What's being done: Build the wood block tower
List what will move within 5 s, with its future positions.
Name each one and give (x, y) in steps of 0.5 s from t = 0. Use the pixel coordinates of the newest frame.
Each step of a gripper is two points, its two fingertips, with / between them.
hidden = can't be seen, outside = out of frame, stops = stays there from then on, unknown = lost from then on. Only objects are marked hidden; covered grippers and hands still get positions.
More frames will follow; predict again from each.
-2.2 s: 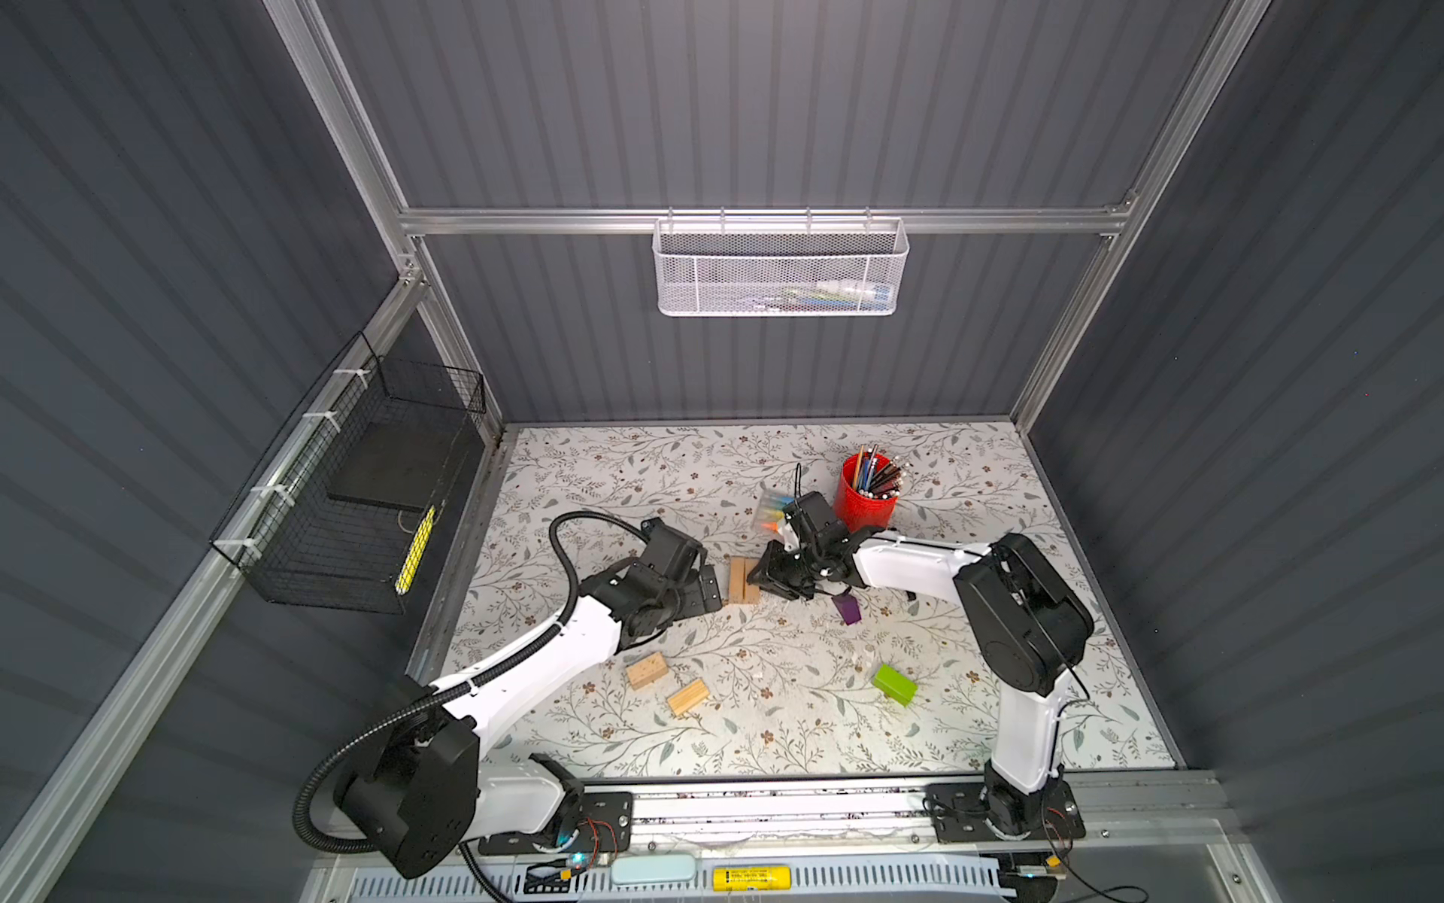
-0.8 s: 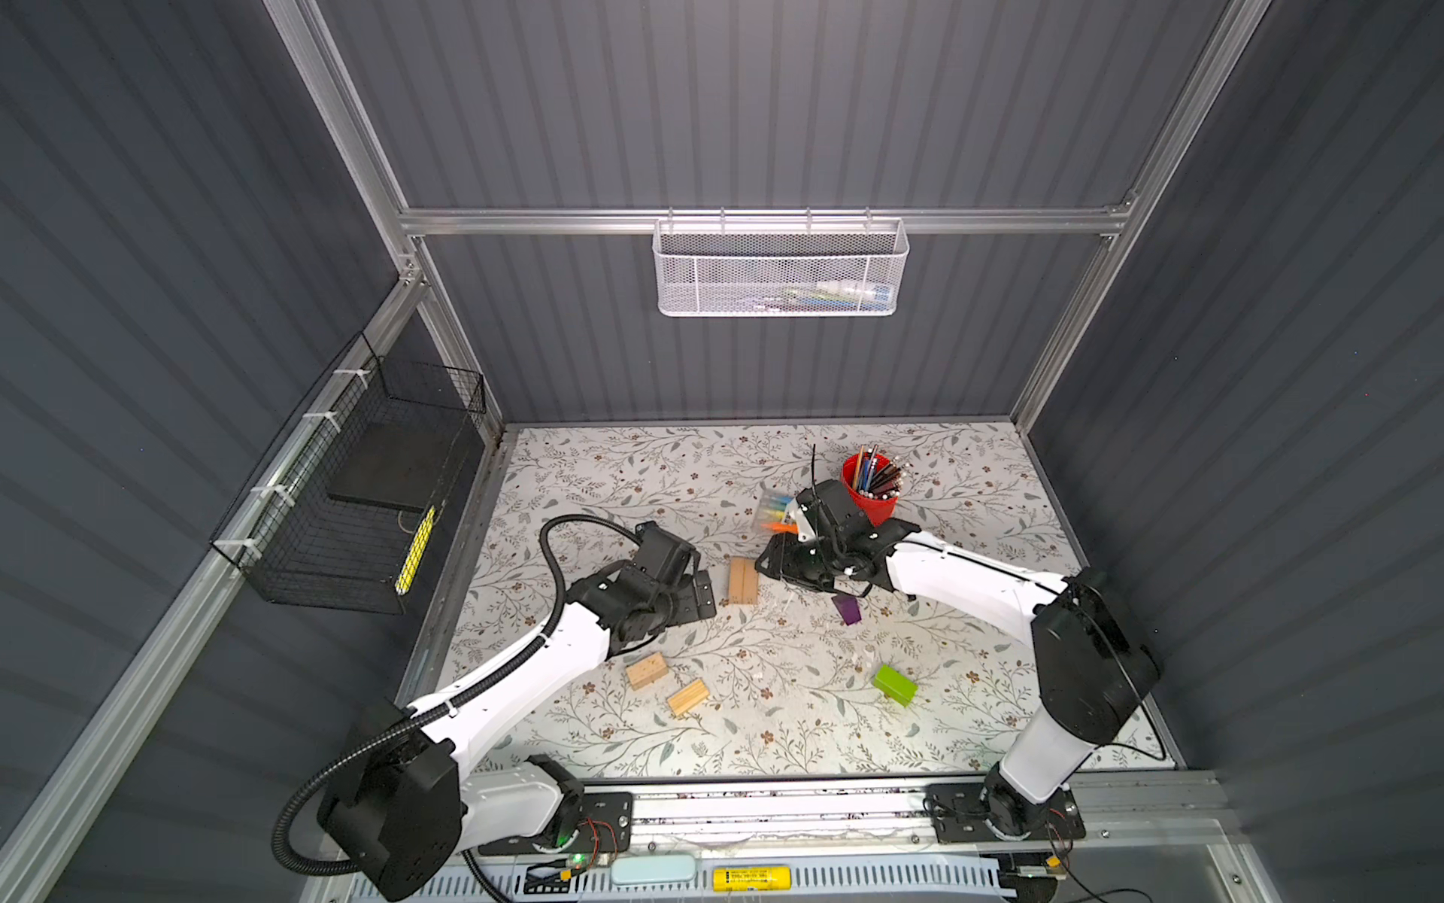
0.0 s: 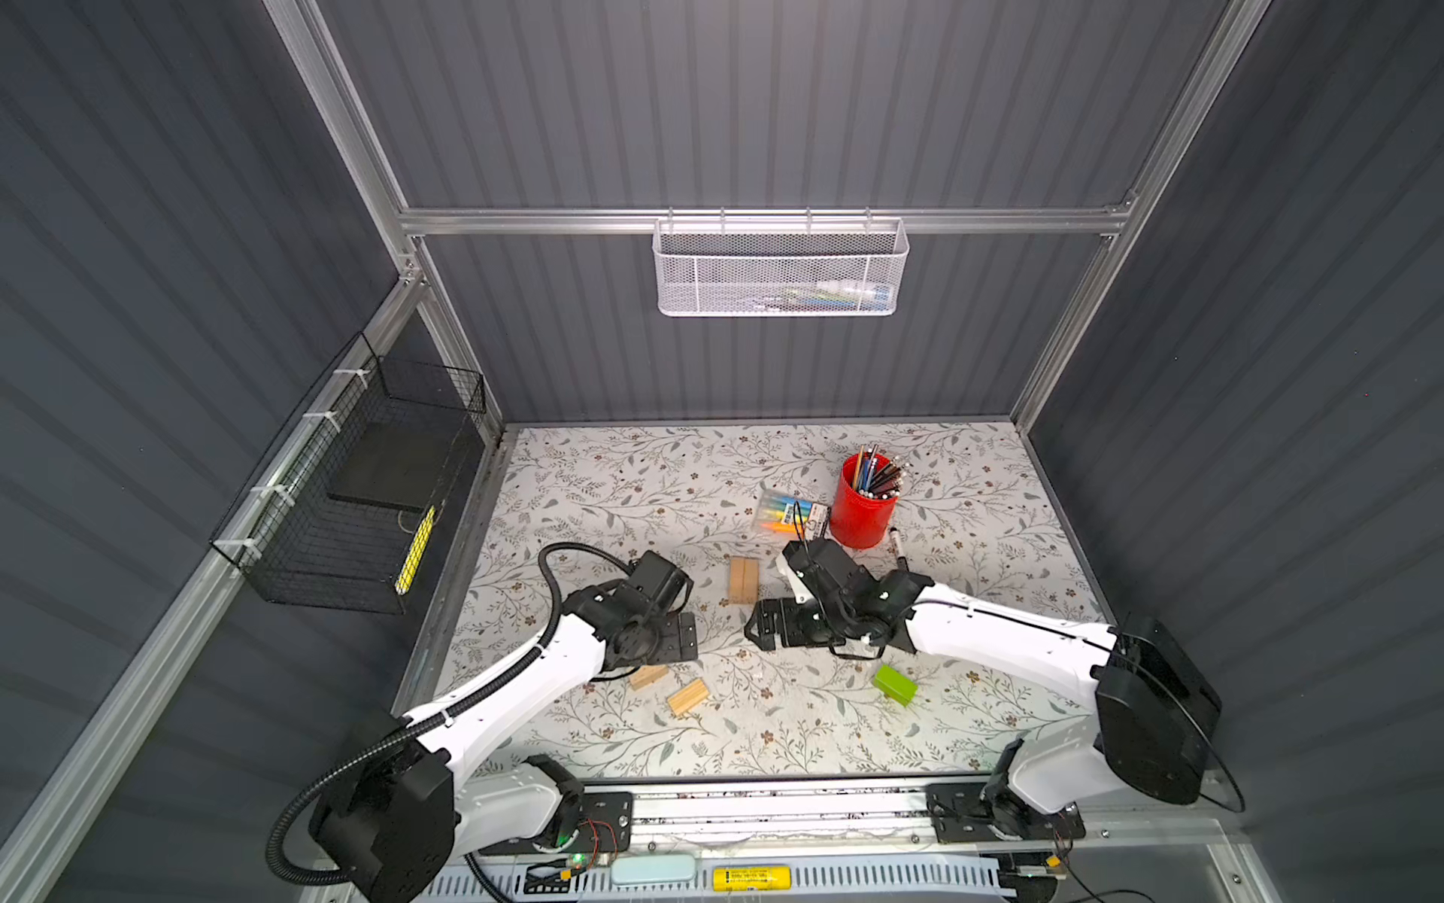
plain wood block: (645, 670) (645, 670) hidden hidden (650, 670) (650, 670) hidden hidden hidden hidden (742, 573)
robot's left gripper: (628, 650)/(687, 642) (627, 665)/(685, 661) (635, 683)/(675, 679) (625, 677)/(674, 675) (638, 664)/(671, 663) (648, 670)/(671, 668) (649, 670)/(667, 669) (671, 622)/(689, 619) (730, 592)/(747, 592) (746, 572)/(762, 573) (736, 570)/(753, 571)
robot's right gripper: (747, 630)/(793, 627) (750, 636)/(796, 636) (749, 636)/(796, 636) (749, 636)/(796, 635) (752, 632)/(799, 632) (752, 634)/(799, 633) (753, 633)/(799, 633) (780, 611)/(827, 615) (813, 603)/(860, 615) stops

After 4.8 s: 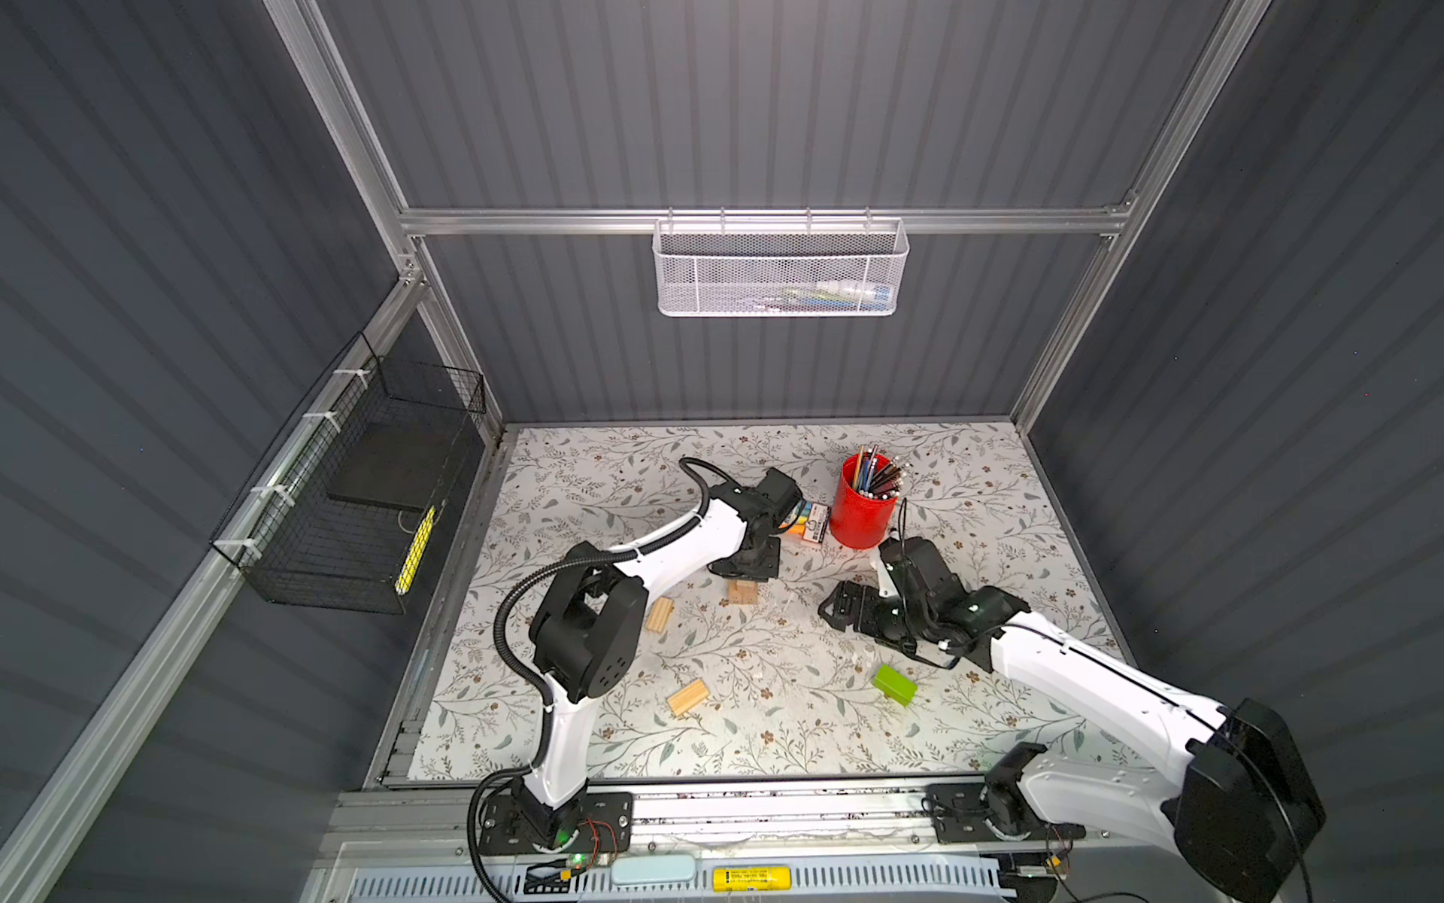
robot's left gripper: (739, 571)/(755, 572) (735, 572)/(751, 573) (737, 573)/(753, 575) (737, 575)/(753, 576) (738, 574)/(754, 575) (737, 573)/(757, 574) (728, 560)/(762, 561) (707, 578)/(762, 578) (703, 591)/(761, 587) (693, 592)/(752, 587) (687, 591)/(747, 585)
robot's right gripper: (821, 608)/(866, 624) (819, 606)/(864, 622) (819, 605)/(864, 621) (819, 605)/(864, 621) (819, 604)/(863, 621) (820, 607)/(865, 623) (835, 611)/(885, 623) (854, 635)/(907, 646) (857, 658)/(911, 671) (831, 689)/(882, 692) (839, 678)/(878, 686)

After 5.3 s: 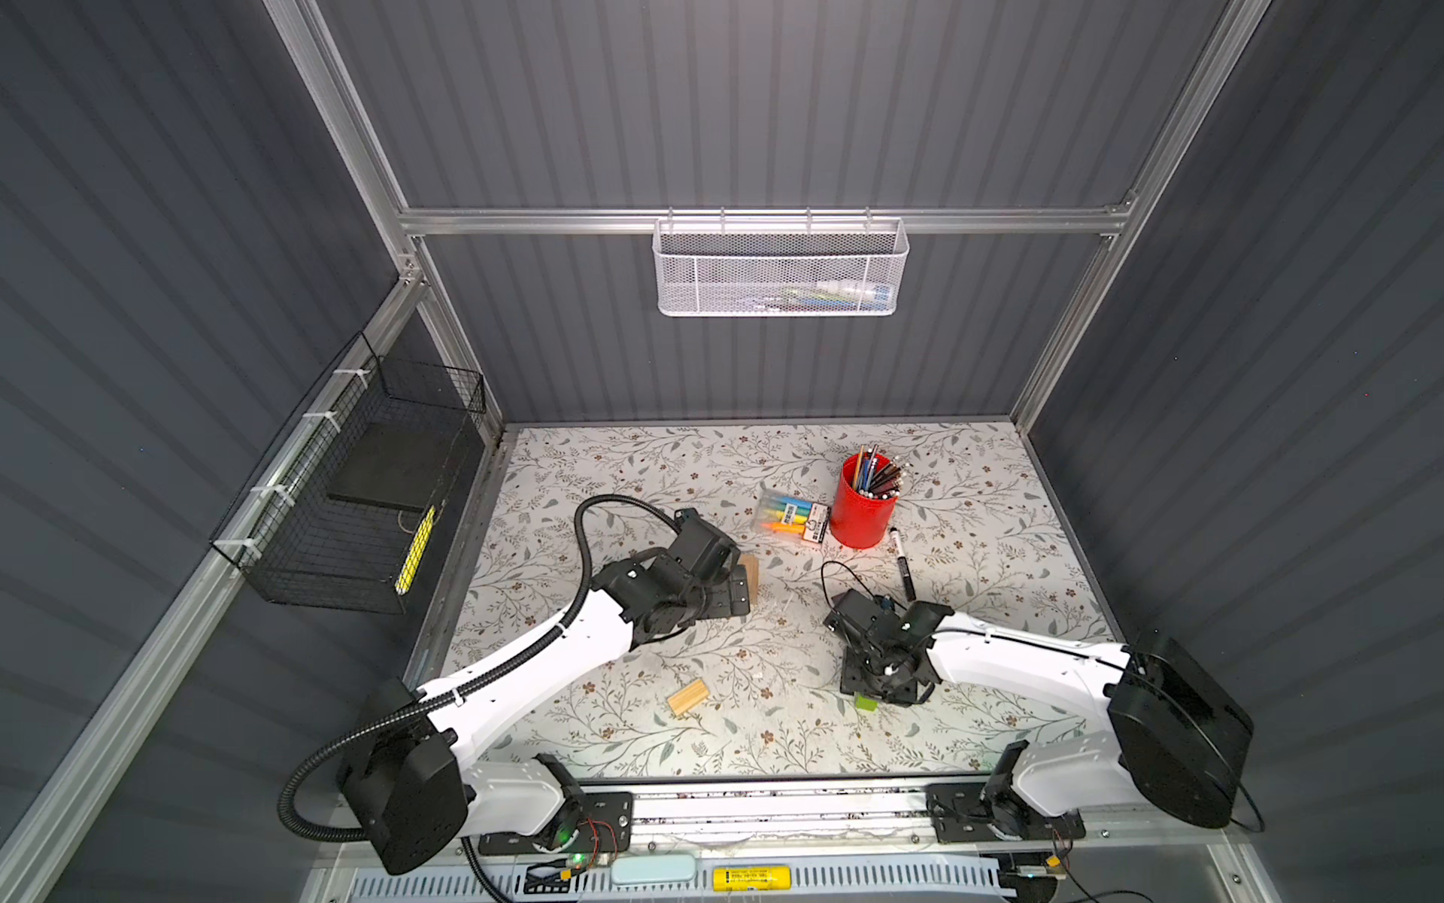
green block: (869, 691) (866, 691) (864, 684) (826, 616) (798, 599) (769, 581) (747, 566) stops
robot's left gripper: (683, 594)/(743, 588) (679, 594)/(739, 589) (677, 593)/(737, 587) (647, 582)/(707, 570) (620, 596)/(680, 581) (606, 607)/(667, 591) stops
robot's right gripper: (847, 679)/(879, 687) (853, 681)/(875, 686) (853, 676)/(870, 679) (811, 610)/(829, 613) (762, 568)/(779, 570) (740, 558)/(757, 560) stops

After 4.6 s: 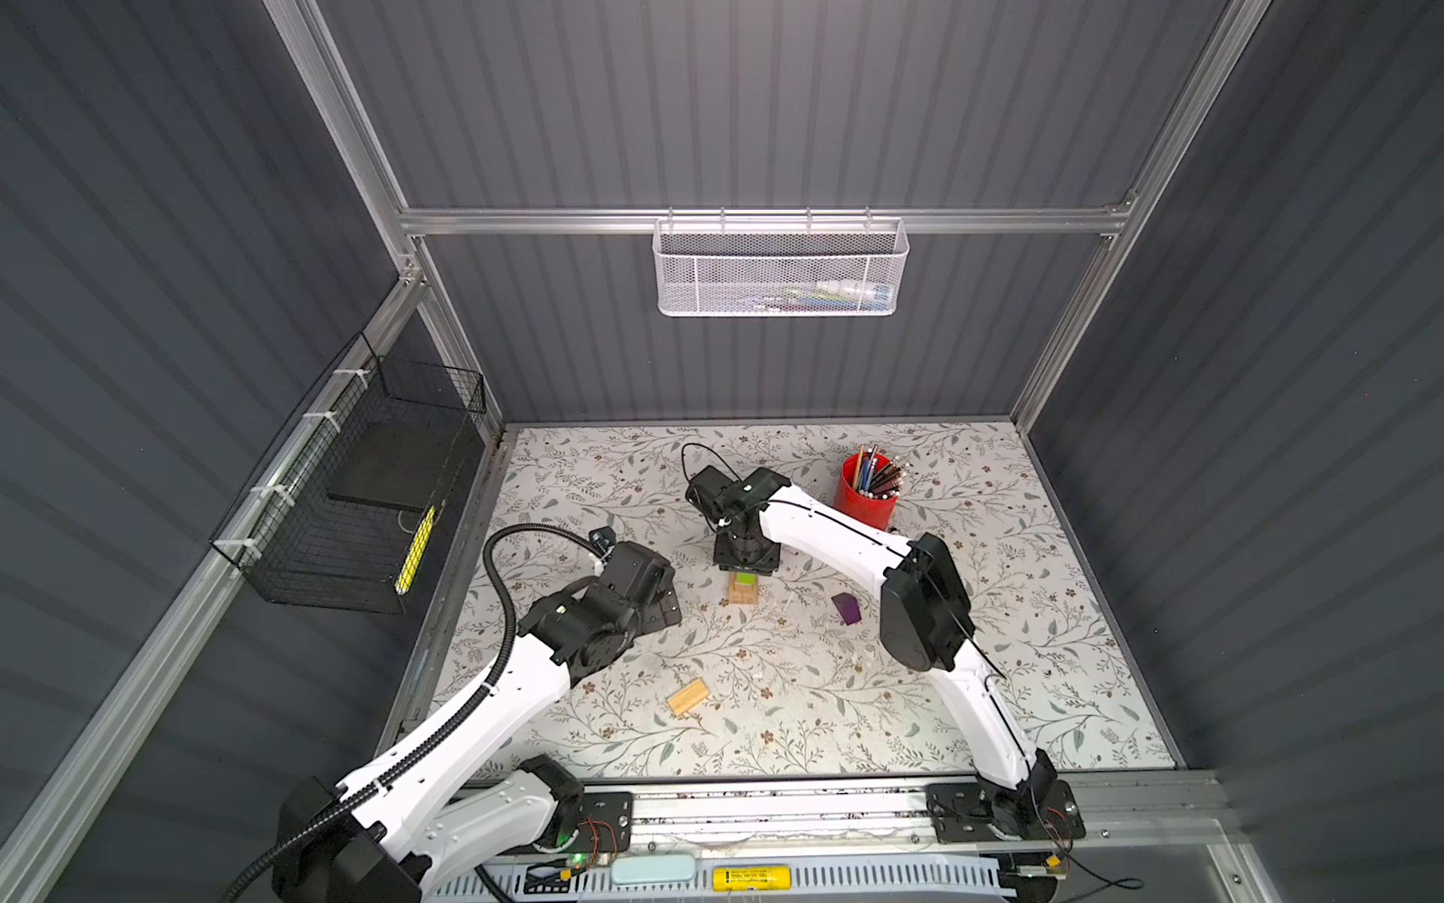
robot's left gripper: (605, 612)/(666, 595) (605, 612)/(666, 595) (605, 613)/(666, 595) (605, 613)/(666, 596) (605, 613)/(666, 596) (606, 613)/(667, 597) (617, 593)/(678, 589) (630, 602)/(682, 598) (642, 607)/(683, 605) (647, 616)/(675, 613) (654, 621)/(673, 618)
robot's right gripper: (736, 563)/(757, 566) (737, 564)/(756, 566) (734, 565)/(756, 567) (734, 565)/(753, 568) (733, 568)/(753, 570) (726, 564)/(758, 568) (755, 565)/(811, 568) (783, 619)/(832, 617) (779, 613)/(827, 611) stops

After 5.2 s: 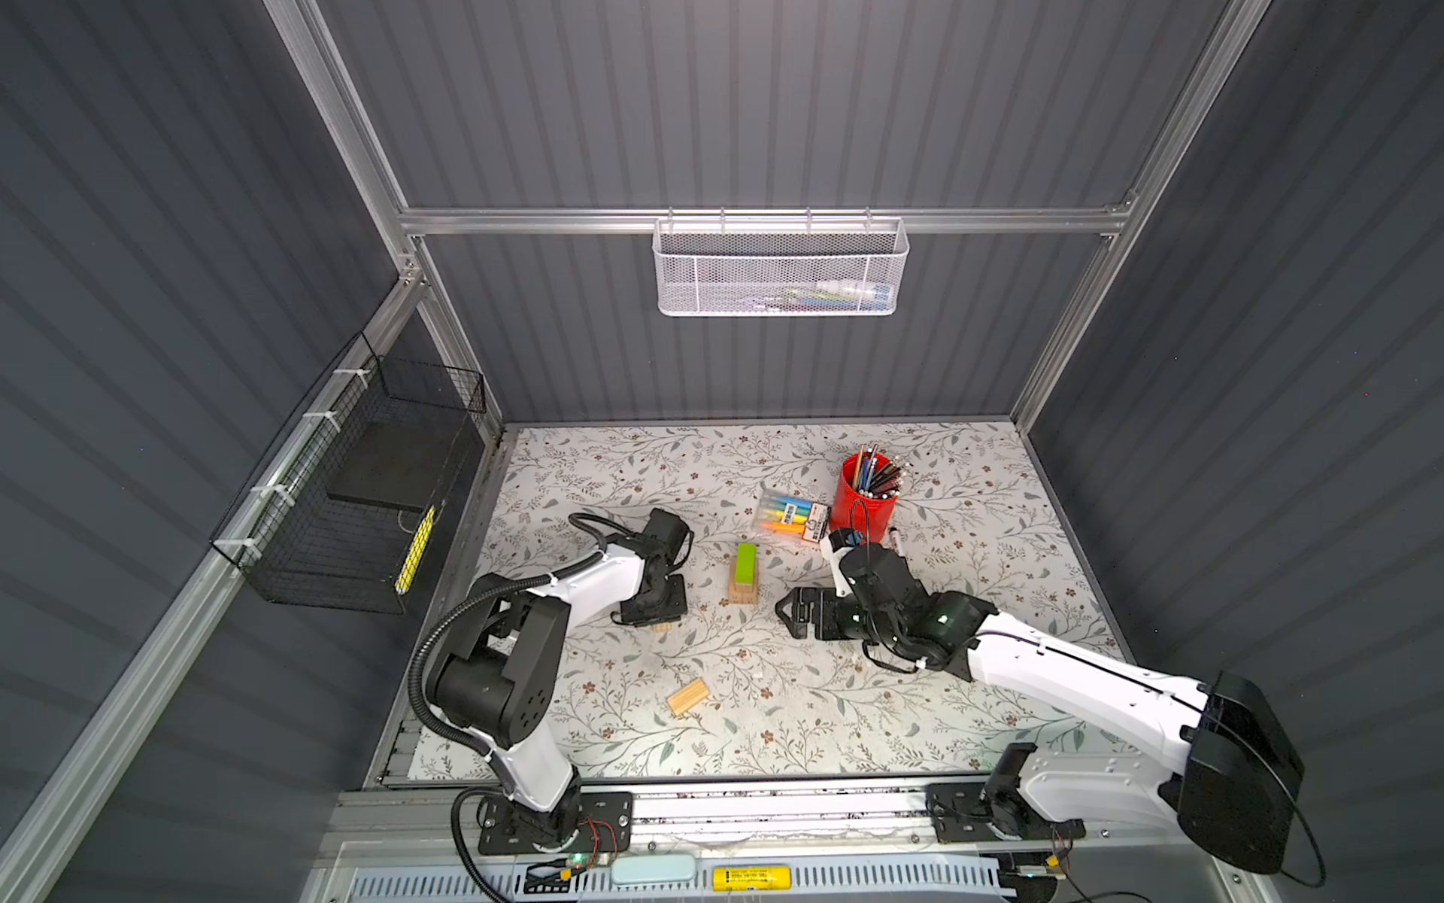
small light wood block: (659, 614) (659, 614) (659, 612) hidden hidden (747, 553) stops
robot's left gripper: (654, 618)/(672, 615) (657, 617)/(673, 615) (656, 616)/(672, 614) (701, 581)/(718, 580) (733, 568)/(750, 568) (740, 556)/(756, 558) (738, 558)/(754, 559) (736, 560)/(757, 562) (736, 561)/(757, 564) (732, 560)/(761, 563) (721, 536)/(768, 540)
robot's right gripper: (777, 608)/(824, 606) (777, 607)/(823, 606) (783, 605)/(831, 604) (811, 592)/(859, 596) stops

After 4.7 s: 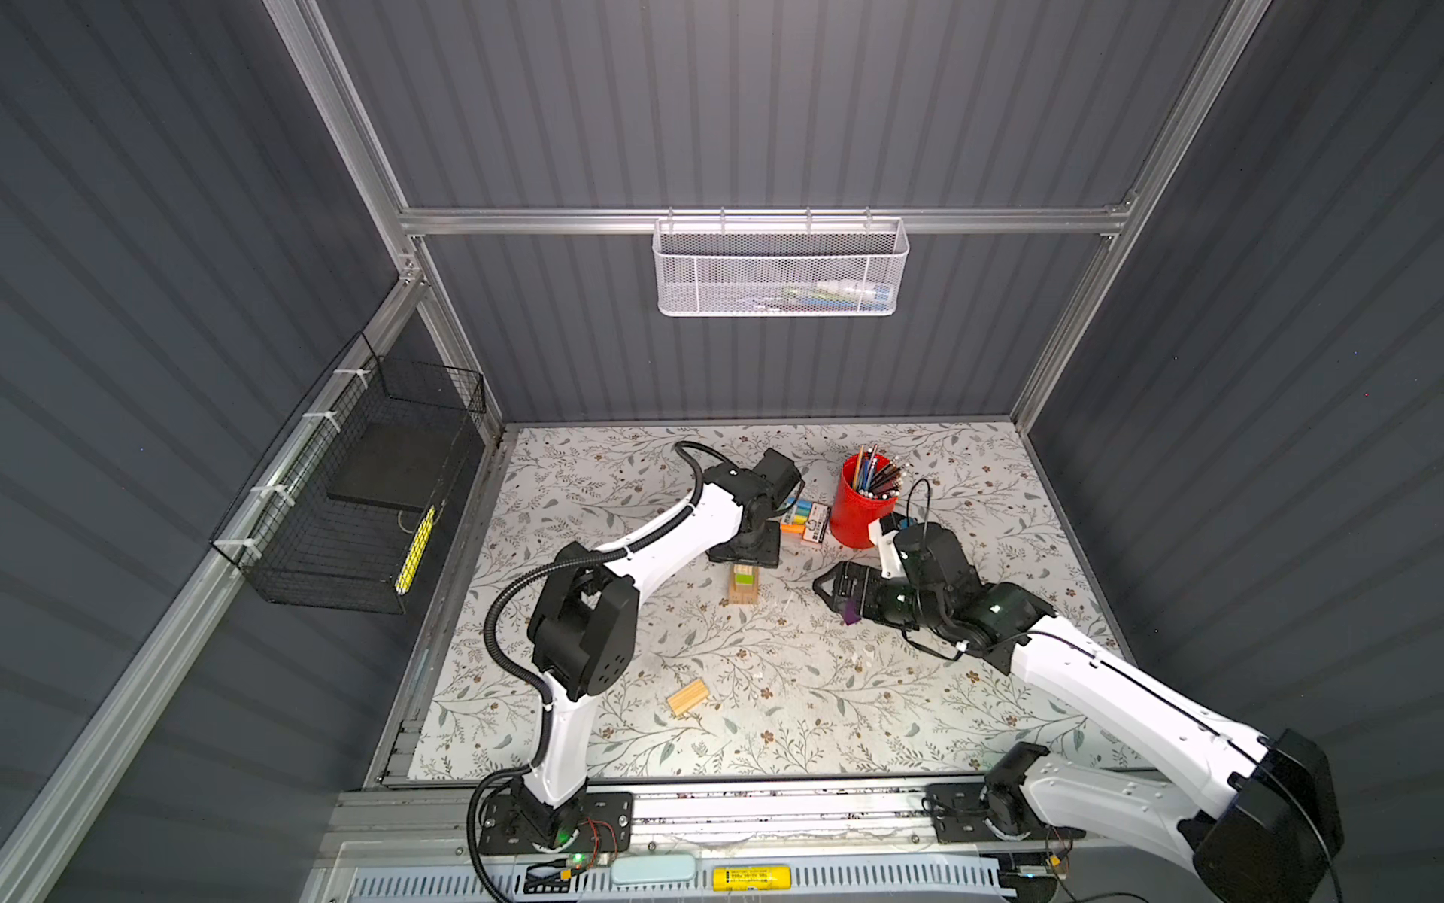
robot's left gripper: (730, 556)/(765, 560) (700, 541)/(752, 545) (649, 628)/(702, 629) (662, 676)/(711, 677) (674, 684)/(721, 685) (679, 700)/(719, 703) (681, 706)/(713, 709) (687, 704)/(709, 705) (684, 705)/(702, 706) (706, 645)/(726, 645) (736, 556)/(754, 557)
robot's right gripper: (815, 585)/(859, 596) (819, 598)/(866, 605) (786, 648)/(831, 644) (762, 658)/(805, 656) (765, 649)/(807, 647) (769, 648)/(812, 646) (776, 645)/(818, 645) (784, 639)/(825, 641) (787, 633)/(826, 636) (808, 615)/(847, 622) (823, 597)/(862, 608)

